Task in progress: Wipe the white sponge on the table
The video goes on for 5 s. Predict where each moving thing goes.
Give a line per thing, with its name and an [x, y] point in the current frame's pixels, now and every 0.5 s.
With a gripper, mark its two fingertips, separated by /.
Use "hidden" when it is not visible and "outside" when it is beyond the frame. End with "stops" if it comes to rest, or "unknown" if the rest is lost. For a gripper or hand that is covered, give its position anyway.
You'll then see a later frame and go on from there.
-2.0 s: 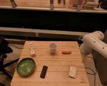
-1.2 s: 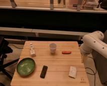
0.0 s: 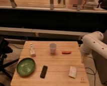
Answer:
robot's right gripper: [83, 63]/[79, 51] [81, 66]/[76, 53] [79, 67]/[73, 55] [79, 69]/[71, 57] [78, 70]/[69, 59] [77, 71]/[68, 61] [76, 72]/[67, 62] [76, 73]/[66, 63] [76, 74]/[66, 64] [76, 75]/[67, 66] [77, 77]/[67, 67]

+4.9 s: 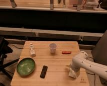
white sponge: [73, 72] [73, 72] [73, 72] [73, 72] [73, 72] [73, 72] [73, 72] [74, 73] [75, 74] [75, 72] [75, 70]
robot's right gripper: [77, 76]/[67, 67] [77, 77]/[68, 68] [77, 78]/[68, 68] [78, 78]/[68, 69] [78, 79]/[68, 69] [79, 79]/[69, 70] [78, 79]/[69, 71] [75, 77]/[72, 74] [74, 73]/[74, 72] [74, 71]/[73, 71] [74, 68]/[73, 67]

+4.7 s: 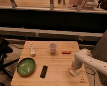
white sponge: [75, 71] [74, 68] [73, 65] [71, 63] [67, 63] [65, 65] [65, 66] [65, 66] [64, 66] stops
robot's right gripper: [74, 69]/[73, 69] [73, 67]/[73, 67] [71, 63]/[71, 63] [67, 63]/[67, 62] [67, 63]/[66, 62] [63, 65]/[62, 64] [63, 66]/[62, 66] [63, 65]/[63, 65] stops

